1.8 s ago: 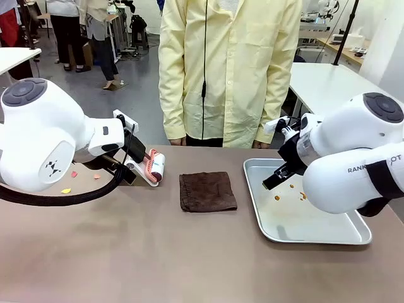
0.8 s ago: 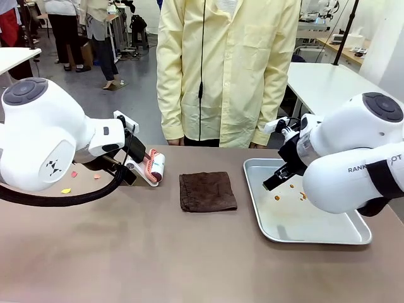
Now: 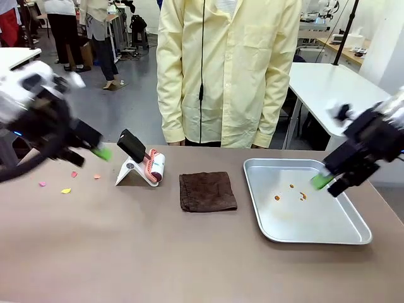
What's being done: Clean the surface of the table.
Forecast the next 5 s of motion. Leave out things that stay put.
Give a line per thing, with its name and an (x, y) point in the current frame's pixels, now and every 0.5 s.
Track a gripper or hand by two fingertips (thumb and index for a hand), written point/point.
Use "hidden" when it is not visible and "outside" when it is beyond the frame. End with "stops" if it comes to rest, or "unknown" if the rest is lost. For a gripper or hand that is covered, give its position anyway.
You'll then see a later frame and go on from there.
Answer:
robot's left gripper: (109, 158)/(85, 164) outside outside outside outside (25, 118)/(10, 138) (93, 125)/(73, 139) (98, 136)/(77, 149) (98, 137)/(77, 150) (121, 118)/(102, 134) (130, 134)/(111, 150)
robot's right gripper: (331, 194)/(314, 185) outside outside outside outside (347, 143)/(340, 111) (251, 189)/(227, 167) (238, 218)/(211, 202) (239, 216)/(213, 200) (225, 185)/(199, 173) (227, 184)/(201, 176)

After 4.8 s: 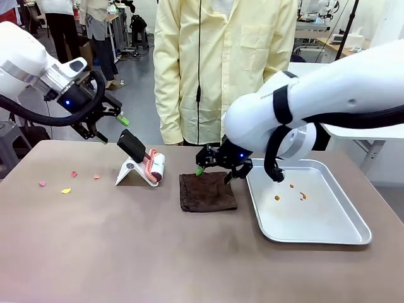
pink lint roller with black handle: (144, 157) (144, 157) (144, 157) (144, 157) (144, 157) (144, 157) (142, 152) (136, 139) (130, 126) (88, 126) (27, 149)
brown cloth: (207, 192) (207, 192) (207, 192) (207, 192) (207, 192) (207, 192) (208, 191) (211, 186) (213, 181) (247, 176) (319, 156)
robot's left gripper: (128, 126)/(109, 142) (136, 138)/(117, 154) (137, 138)/(118, 153) (137, 139)/(118, 154) (133, 146)/(129, 150) (134, 147)/(132, 148) (136, 146)/(131, 149) (137, 141)/(132, 145) (131, 117)/(129, 119) (67, 113)/(67, 119) outside
robot's right gripper: (224, 183)/(198, 174) (233, 184)/(208, 178) (230, 187)/(205, 181) (234, 188)/(209, 182) (222, 189)/(219, 188) (224, 188)/(215, 187) (220, 188)/(218, 187) (210, 189)/(209, 189) (200, 165)/(199, 163) (246, 160)/(245, 158) (331, 132)/(331, 130)

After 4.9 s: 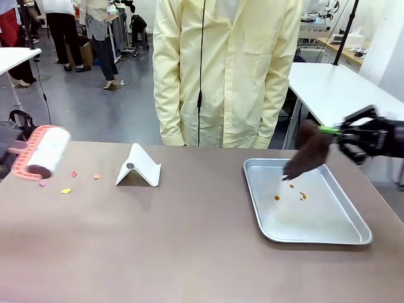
brown cloth: (309, 150) (357, 181) (360, 187) (360, 186) (360, 186) (360, 186) (360, 186) (356, 187) (338, 189) (321, 191) (311, 192)
hand on the right: outside outside outside outside (261, 145)/(261, 149) (277, 130)/(290, 139) (278, 130)/(293, 140) (278, 130)/(294, 141) (273, 132)/(288, 144) (269, 134)/(281, 146) outside
robot's right gripper: (313, 134)/(314, 131) (366, 161)/(367, 159) (371, 169)/(372, 167) (371, 168)/(372, 166) (371, 168)/(372, 166) (371, 168)/(372, 166) (371, 168)/(372, 166) (367, 168)/(367, 166) (324, 166)/(323, 165) (316, 175)/(315, 174) (308, 185)/(307, 185)

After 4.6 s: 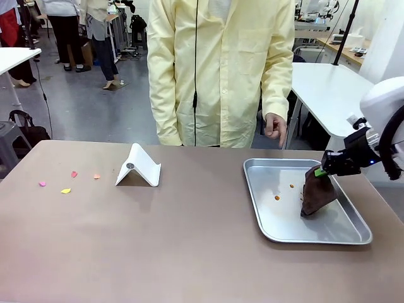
brown cloth: (318, 191) (309, 193) (301, 194) (288, 198) (275, 203) (277, 202) (292, 200) (310, 198) (333, 190) (355, 181) (378, 172)
hand on the right: (268, 134)/(280, 147) outside outside outside (246, 151)/(251, 156) (249, 153)/(254, 158) outside outside outside outside (256, 153)/(261, 158)
robot's right gripper: (317, 176)/(315, 176) (305, 186)/(304, 186) (296, 186)/(295, 186) (276, 190)/(275, 189) (261, 197)/(259, 197) (262, 197)/(261, 197) (284, 191)/(283, 191) (307, 186)/(306, 186) (298, 178)/(298, 177) (350, 158)/(350, 156) (390, 149)/(391, 146)

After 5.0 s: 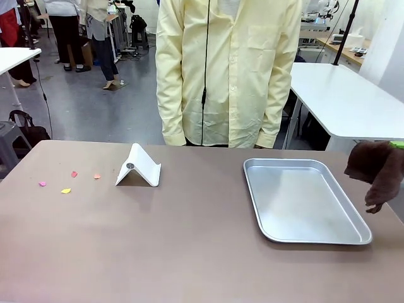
pink lint roller with black handle: hidden hidden hidden hidden hidden hidden (2, 166) (5, 167) (6, 166) (8, 169) (13, 182)

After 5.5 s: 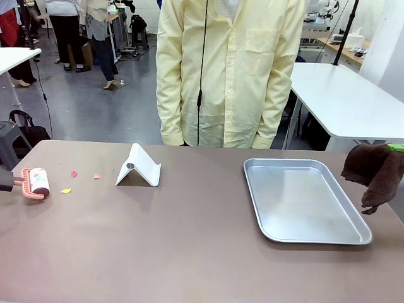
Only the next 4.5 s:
pink lint roller with black handle: (20, 182) (36, 175) (48, 173) (67, 169) (82, 166) (67, 162) (27, 146) hidden hidden hidden
pink paper scrap: hidden hidden (77, 167) (90, 162) hidden (89, 155) (54, 140) hidden hidden hidden
yellow paper scrap: (66, 191) (66, 191) hidden (102, 169) hidden (93, 166) (50, 152) hidden hidden hidden
red paper scrap: (74, 174) (74, 174) hidden (96, 160) (106, 161) (98, 159) hidden hidden hidden hidden
robot's left gripper: outside (14, 170)/(11, 177) (30, 167)/(27, 173) (49, 162)/(46, 167) (69, 160)/(66, 165) (58, 158)/(55, 163) outside outside outside outside

